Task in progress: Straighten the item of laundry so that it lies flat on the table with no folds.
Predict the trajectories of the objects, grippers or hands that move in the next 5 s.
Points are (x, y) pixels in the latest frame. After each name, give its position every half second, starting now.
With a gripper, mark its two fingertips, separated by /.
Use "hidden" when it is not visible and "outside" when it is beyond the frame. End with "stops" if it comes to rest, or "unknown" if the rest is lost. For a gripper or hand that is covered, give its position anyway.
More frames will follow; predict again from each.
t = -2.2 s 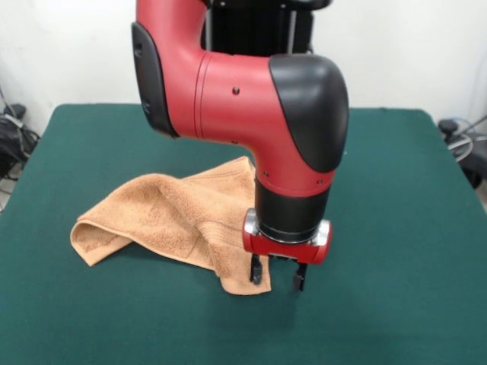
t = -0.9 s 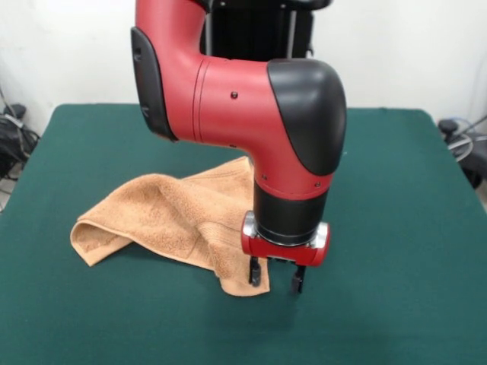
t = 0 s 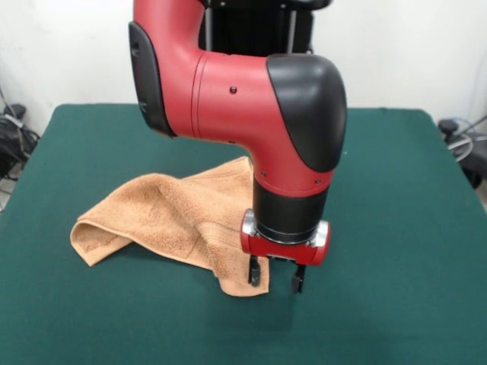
gripper: (292, 292)/(261, 287) (299, 291)/(267, 286) (295, 291)/(263, 286) (280, 296)/(248, 290) (268, 298)/(237, 293) (266, 301)/(237, 296) (241, 311)/(241, 311) (245, 314)/(245, 314) (252, 315)/(243, 313) (272, 316)/(240, 312) (273, 305)/(241, 301)

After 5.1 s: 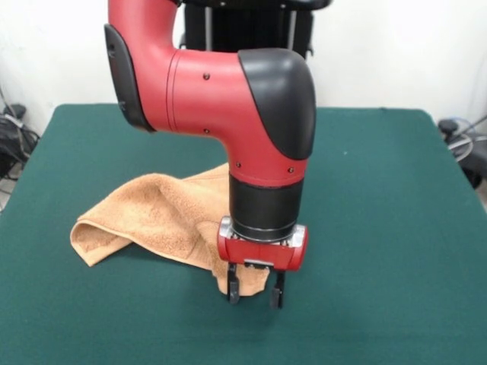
gripper: (273, 306)/(241, 302) (272, 300)/(239, 295) (272, 298)/(239, 294) (272, 296)/(240, 292) (274, 292)/(242, 288) (276, 282)/(245, 279) (276, 281)/(245, 277) (280, 282)/(249, 278) (296, 287)/(266, 285) stops

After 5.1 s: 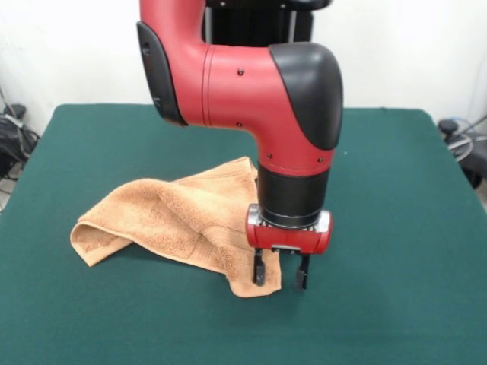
orange towel: (189, 224) (189, 224) (187, 225) (187, 225) (193, 223) (202, 222) (205, 224) (206, 224) (211, 226) (227, 228) (266, 226)
gripper: (297, 288)/(266, 286) (271, 294)/(271, 294) (260, 301)/(260, 301) (264, 292)/(264, 292) (291, 266)/(291, 266) (332, 231)/(332, 231) (336, 226)/(336, 226) (337, 225)/(337, 225) (352, 224)/(352, 224) (375, 201)/(375, 201) (396, 120)/(396, 120)

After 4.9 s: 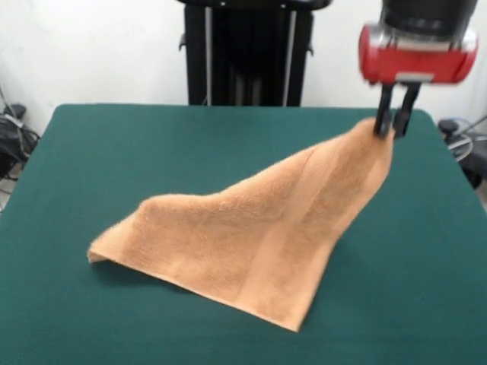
orange towel: (257, 228) (302, 220) (315, 211) (307, 187) (291, 172) (288, 168) (282, 168) (266, 165) (243, 157) (235, 154) (224, 152)
gripper: (393, 131)/(393, 131) (408, 70)/(408, 70) (412, 43)/(412, 43) (372, 10)/(372, 10) outside outside outside outside outside outside outside

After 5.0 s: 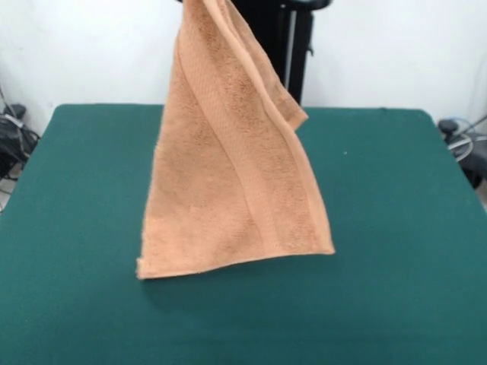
orange towel: (224, 152) (175, 128) (169, 114) (157, 117) (172, 102) (161, 92) (172, 100) (180, 131) (189, 149) (198, 150) (202, 150)
gripper: outside outside outside outside outside outside outside outside (153, 0)/(153, 0) (174, 8)/(174, 8) outside

